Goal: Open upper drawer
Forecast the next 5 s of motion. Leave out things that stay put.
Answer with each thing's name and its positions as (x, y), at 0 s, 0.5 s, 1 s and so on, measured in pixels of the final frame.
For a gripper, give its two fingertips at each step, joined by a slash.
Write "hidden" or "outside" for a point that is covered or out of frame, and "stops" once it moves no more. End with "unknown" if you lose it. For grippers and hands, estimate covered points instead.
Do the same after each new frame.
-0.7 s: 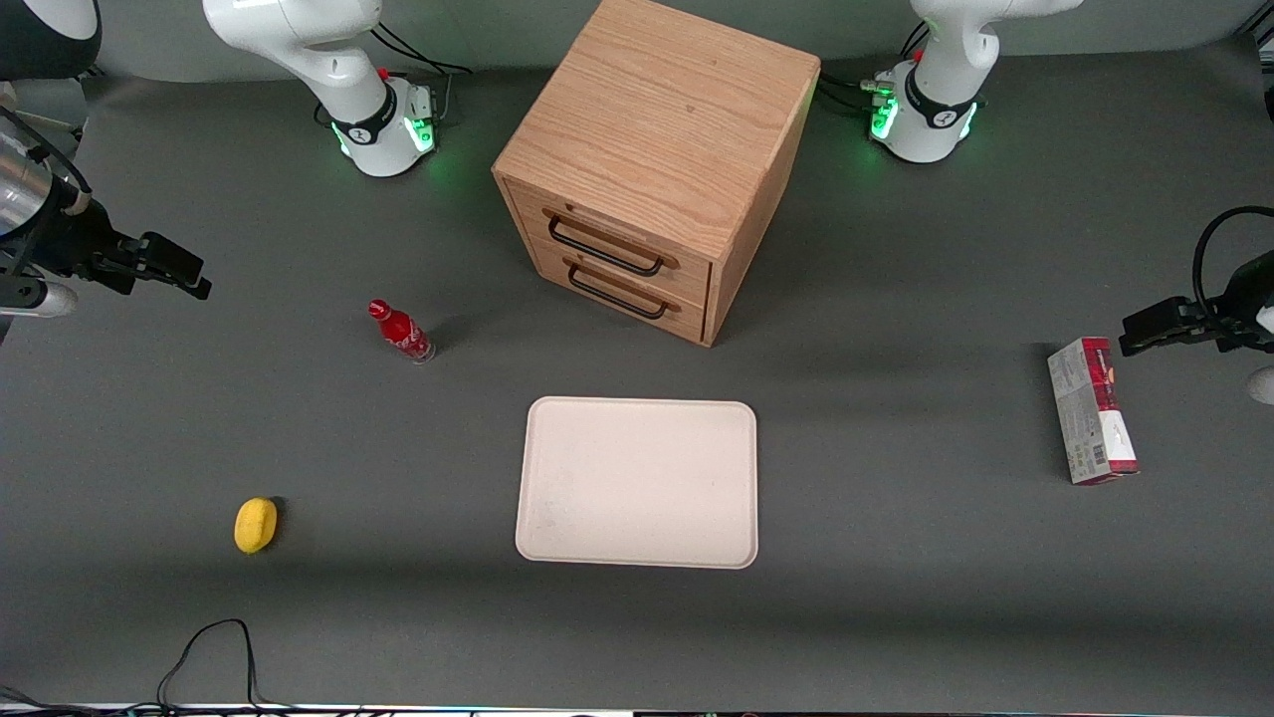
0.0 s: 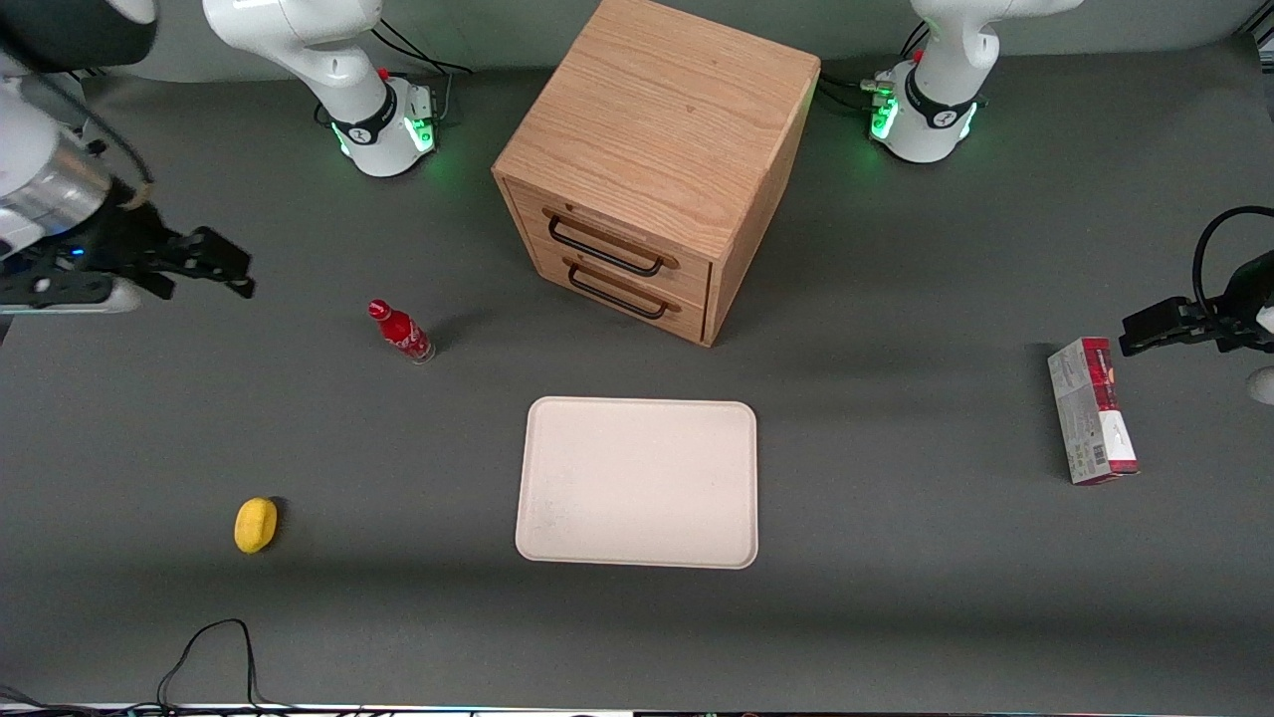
wooden upper drawer with black handle: (643, 175) (643, 175) (643, 175) (643, 175) (643, 175) (643, 175) (631, 198) (599, 257) (580, 290) (572, 305) (571, 307)
left gripper: (251, 291)/(249, 263) (373, 245)/(374, 221) (494, 199)/(499, 179) (568, 188)/(574, 169) (584, 220)/(588, 201) (600, 252)/(602, 232) (590, 279)/(592, 265) (546, 343)/(548, 327) (507, 375)/(508, 358) (476, 385)/(475, 365) (389, 401)/(380, 371)

